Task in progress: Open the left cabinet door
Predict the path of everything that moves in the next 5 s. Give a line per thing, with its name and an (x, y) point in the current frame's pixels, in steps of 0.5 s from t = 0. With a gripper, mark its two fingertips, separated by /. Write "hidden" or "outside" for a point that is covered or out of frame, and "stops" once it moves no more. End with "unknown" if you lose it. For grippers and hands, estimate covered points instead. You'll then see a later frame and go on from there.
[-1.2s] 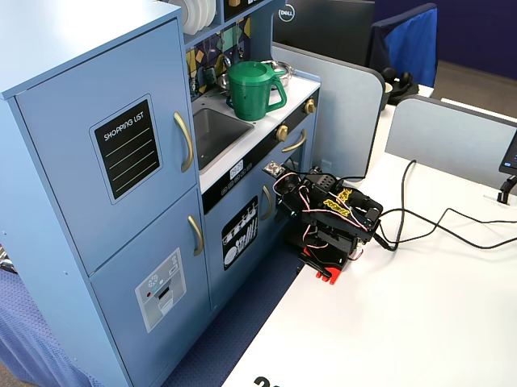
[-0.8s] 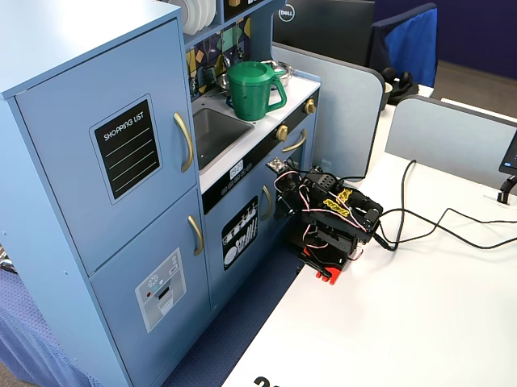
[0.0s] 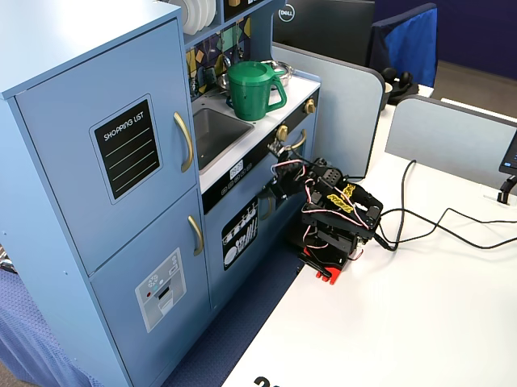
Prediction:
blue cabinet door with shopping list: (117, 143) (117, 143) (117, 143) (117, 143) (117, 143) (130, 147) (142, 155) (143, 156) (144, 157) (148, 164) (152, 172)
black robot gripper: (261, 190)/(257, 197) (228, 158)/(225, 171) (216, 144)/(213, 159) (200, 154)/(199, 170) (190, 146)/(187, 164) (197, 170)/(201, 191) (227, 184)/(233, 207) (228, 175)/(232, 197) (224, 167)/(224, 188) (226, 184)/(231, 206) (229, 202)/(238, 224)

